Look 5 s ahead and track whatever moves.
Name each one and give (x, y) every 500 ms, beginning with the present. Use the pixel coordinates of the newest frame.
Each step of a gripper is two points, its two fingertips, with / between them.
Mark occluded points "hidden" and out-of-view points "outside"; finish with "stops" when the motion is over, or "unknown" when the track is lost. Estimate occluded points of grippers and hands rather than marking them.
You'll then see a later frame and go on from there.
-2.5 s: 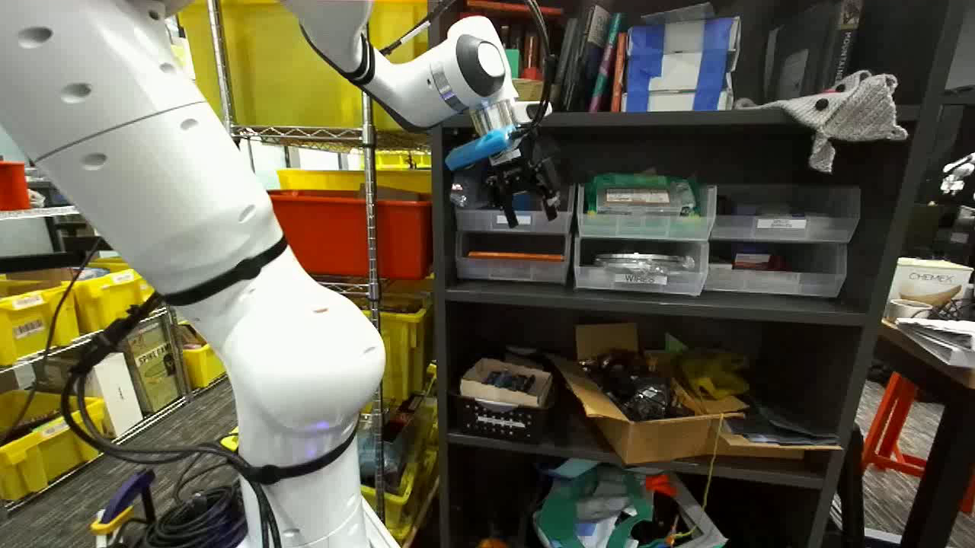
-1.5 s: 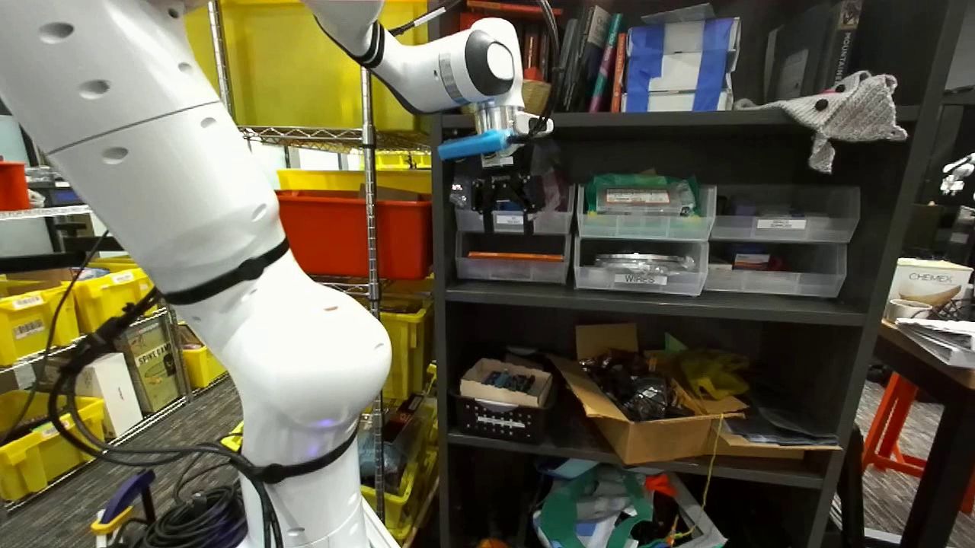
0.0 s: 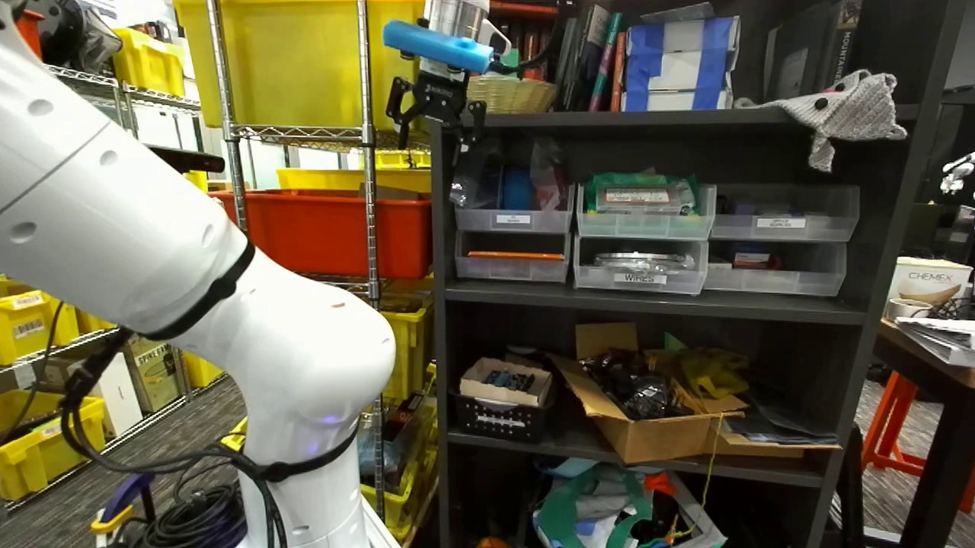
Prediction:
gripper: (455, 169)/(405, 154) (459, 163)/(413, 157) (478, 149)/(435, 144) (501, 111)/(464, 105) (502, 105)/(466, 96) (504, 98)/(469, 86) (504, 98)/(468, 87) (525, 100)/(488, 94) (545, 99)/(504, 96) (514, 62)/(471, 71) (513, 22)/(469, 38)

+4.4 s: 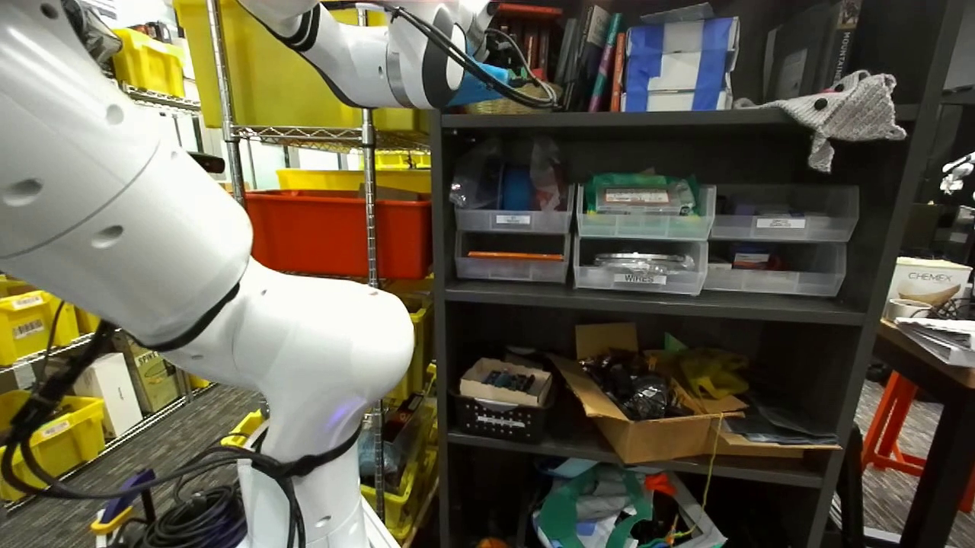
green block: hidden (516, 72) hidden hidden (516, 75) (516, 75) (516, 75) (517, 75) (518, 76) (524, 63) (535, 41)
gripper: (518, 72)/(476, 79) (512, 23)/(468, 39) (516, 29)/(474, 45) (523, 53)/(481, 65) (533, 62)/(491, 65) (537, 58)/(496, 55) (542, 58)/(502, 52) (543, 65)/(505, 60) (537, 63)/(519, 61) (539, 51)/(522, 49) (547, 26)/(530, 23)

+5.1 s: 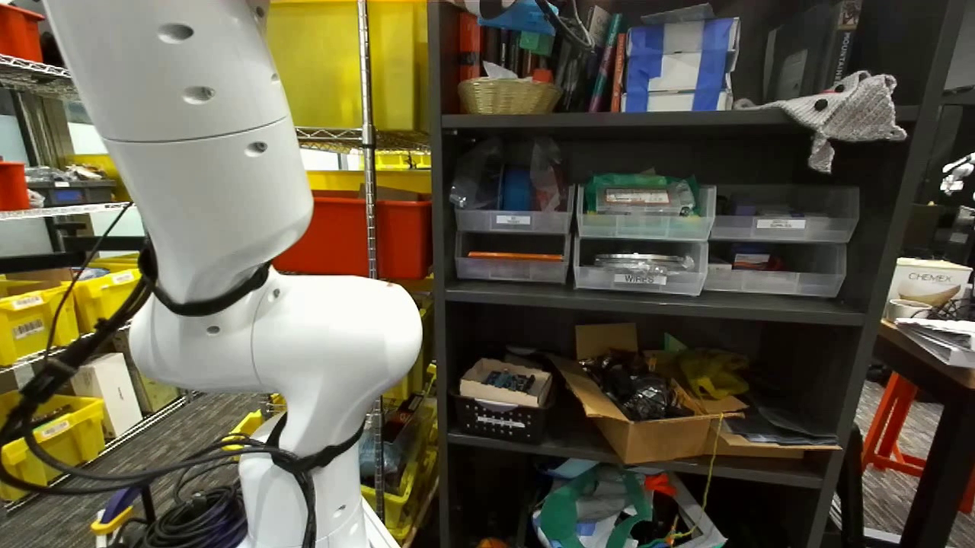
green block: (536, 38) (555, 40) (574, 42) (584, 57) (587, 78) (586, 92) stops
gripper: (550, 21)/(532, 19) (578, 3)/outside (596, 13)/(578, 10) (601, 44)/(583, 40) (600, 68)/(582, 64) (600, 80)/(583, 76) (600, 82)/(584, 79) (599, 89)/(582, 86) (607, 90)/(575, 84) (609, 85)/(570, 78) (580, 59)/(540, 55)

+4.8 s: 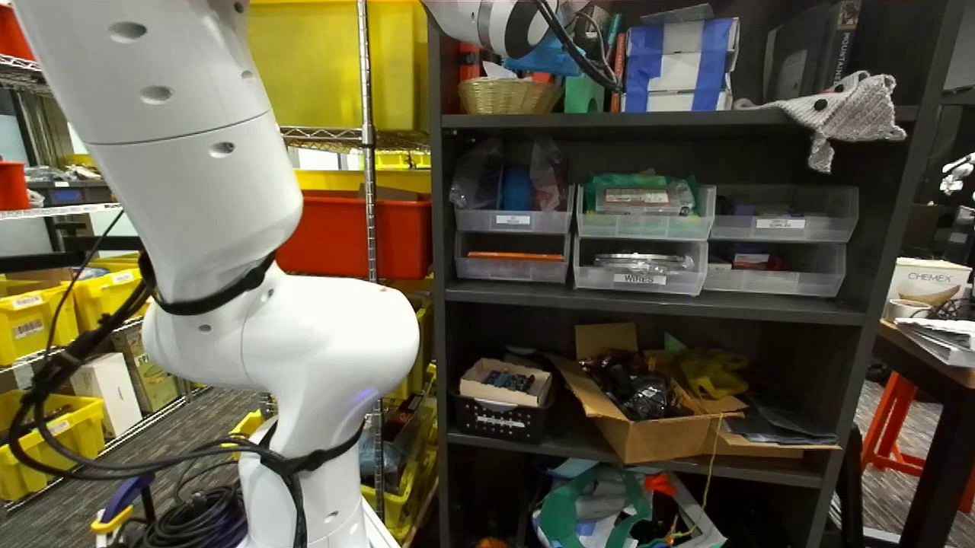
gripper: (594, 69)/(554, 64) (562, 70)/(522, 65) (541, 80)/(502, 70) (540, 77)/(500, 68) (563, 47)/(523, 44) (568, 57)/(528, 55) (566, 69)/(527, 66) (566, 83)/(529, 80) (555, 84)/(538, 82) (555, 84)/(538, 82) (553, 70)/(536, 69)

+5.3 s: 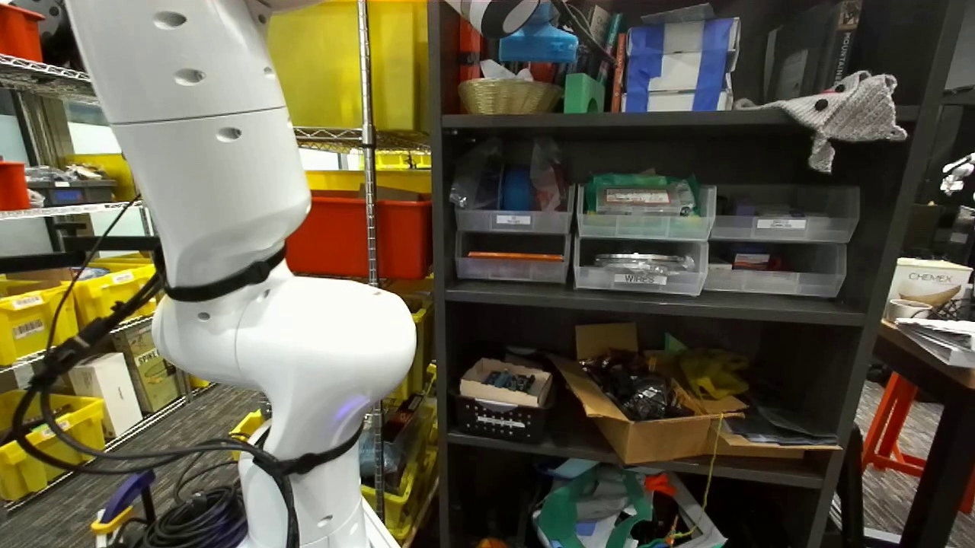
gripper: (555, 61)/(538, 60) (574, 36)/(556, 36) (596, 28)/(577, 31) (590, 43)/(571, 47) (593, 49)/(575, 54) (597, 61)/(579, 65) (597, 65)/(579, 68) (607, 61)/(569, 69) (610, 48)/(568, 57) (633, 8)/(587, 17) (700, 7)/(647, 21)

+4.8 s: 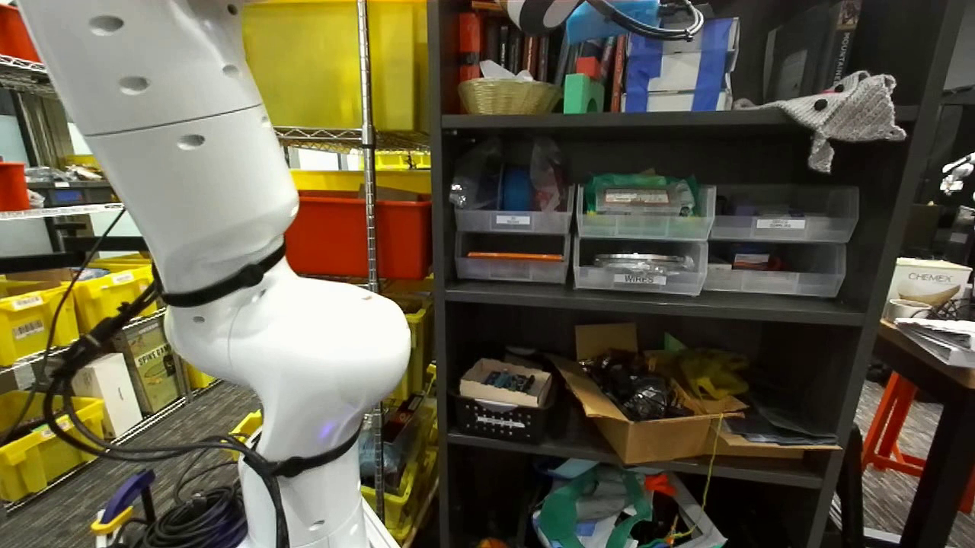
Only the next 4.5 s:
gripper: (672, 2)/(622, 12) (726, 17)/(670, 37) (715, 31)/(660, 50) (711, 49)/(657, 65) (688, 128)/(638, 125) (690, 115)/(645, 98) (662, 75)/(623, 52) (653, 83)/(617, 57) (624, 79)/(604, 38) (610, 39)/outside

